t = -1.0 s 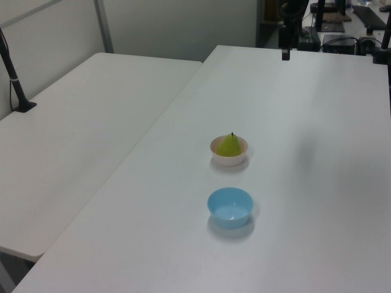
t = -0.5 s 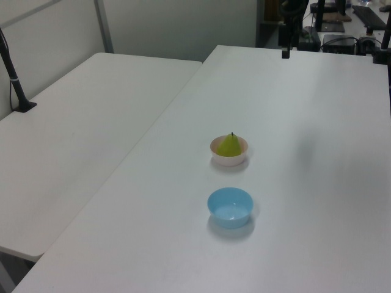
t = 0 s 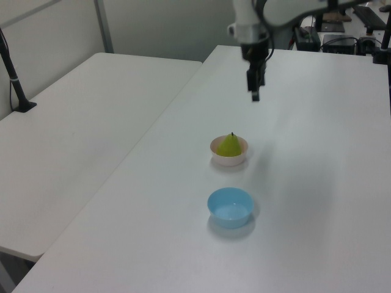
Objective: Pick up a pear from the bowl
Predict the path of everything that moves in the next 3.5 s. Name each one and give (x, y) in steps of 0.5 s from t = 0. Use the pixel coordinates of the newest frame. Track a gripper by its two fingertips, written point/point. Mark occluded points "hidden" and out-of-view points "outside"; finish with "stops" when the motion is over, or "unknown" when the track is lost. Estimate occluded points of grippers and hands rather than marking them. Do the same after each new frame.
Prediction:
green pear: (229, 148) (229, 148) (229, 148) (229, 148) (232, 131) (244, 95) (260, 99) (259, 114)
gripper: (260, 88)/(255, 102) (236, 123)/(232, 139) (232, 136)/(228, 152) (232, 143)/(229, 154) (227, 126)/(224, 137) (251, 91)/(247, 100) (265, 98)/(261, 106) (262, 106)/(258, 117)

